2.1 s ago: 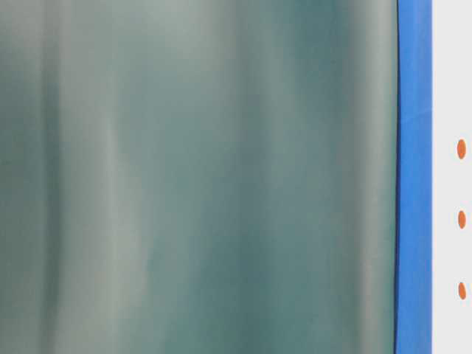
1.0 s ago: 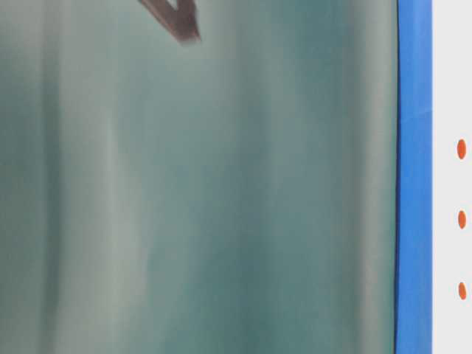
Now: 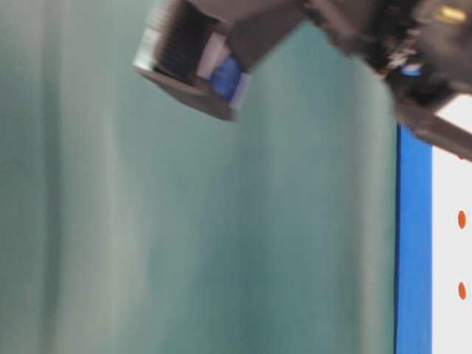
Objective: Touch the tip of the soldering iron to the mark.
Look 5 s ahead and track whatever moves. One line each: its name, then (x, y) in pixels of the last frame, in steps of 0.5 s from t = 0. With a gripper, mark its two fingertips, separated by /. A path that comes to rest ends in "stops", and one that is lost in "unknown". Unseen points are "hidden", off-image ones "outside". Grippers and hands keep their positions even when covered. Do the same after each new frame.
red-handled soldering iron: hidden hidden hidden hidden (471, 212) (406, 193) (352, 170) (322, 156) (324, 144) (341, 122) (343, 118)
black robot gripper: outside outside outside outside outside outside (378, 143)/(369, 148) (341, 139)/(335, 143) (340, 127)/(335, 131) (355, 103)/(350, 107) (357, 97)/(352, 102)

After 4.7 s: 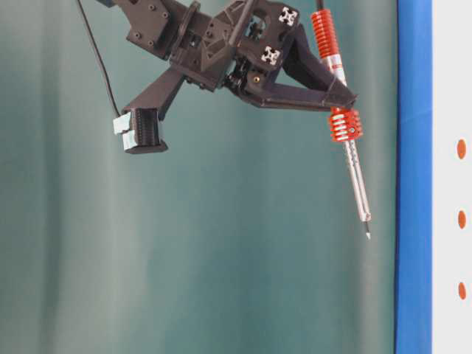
red-handled soldering iron: (343, 117) (343, 118) (342, 119) (358, 133) (411, 164) (433, 170) (433, 170) (432, 169) (431, 169) (364, 172) (323, 166)
black robot gripper: (357, 97)/(352, 102) (357, 97)/(352, 102) (357, 99)/(352, 103) (372, 113)/(367, 117) (424, 144)/(419, 149) (449, 147)/(443, 152) (448, 148)/(443, 152) (448, 147)/(443, 152) (446, 147)/(441, 152) (380, 151)/(375, 155) (338, 146)/(333, 151)

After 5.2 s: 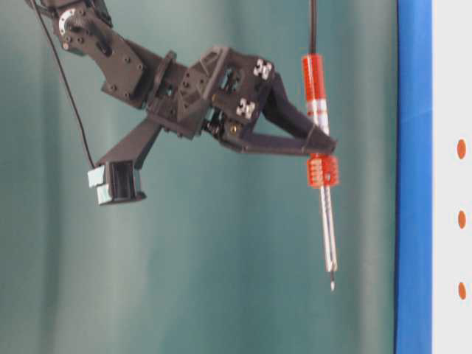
red-handled soldering iron: (322, 162) (329, 118) (333, 91) (333, 91) (337, 92) (400, 101) (422, 100) (431, 98) (433, 97) (432, 96) (428, 94)
black robot gripper: (337, 142)/(332, 147) (344, 96)/(338, 102) (347, 69)/(342, 75) (347, 69)/(342, 75) (352, 70)/(347, 76) (413, 78)/(408, 84) (436, 77)/(431, 83) (446, 74)/(441, 80) (448, 73)/(443, 79) (446, 72)/(441, 78) (442, 70)/(437, 76)

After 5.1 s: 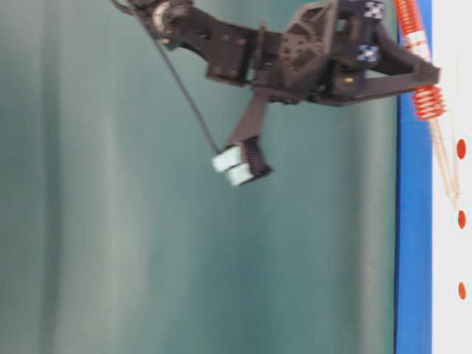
red-handled soldering iron: (427, 94) (387, 78) (346, 62) (306, 46) (310, 13) (310, 13) (333, 14) (390, 18) (410, 22) (422, 27) (428, 25)
black robot gripper: (441, 70)/(436, 76) (401, 54)/(395, 60) (360, 39)/(355, 45) (320, 23)/(314, 30) outside outside outside (410, 0)/(405, 2) (422, 2)/(416, 6) (435, 3)/(430, 10) (441, 1)/(436, 7)

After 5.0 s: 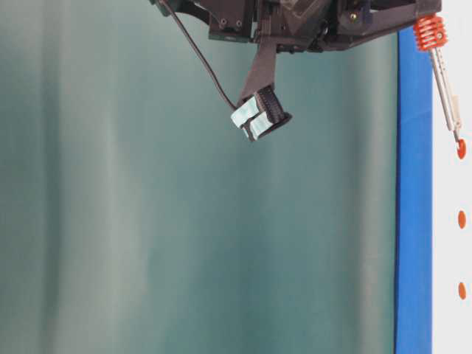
red-handled soldering iron: (428, 25) (428, 25) (417, 23) (366, 15) (330, 9) (342, 4) (389, 4) (424, 4) (449, 190) hidden hidden

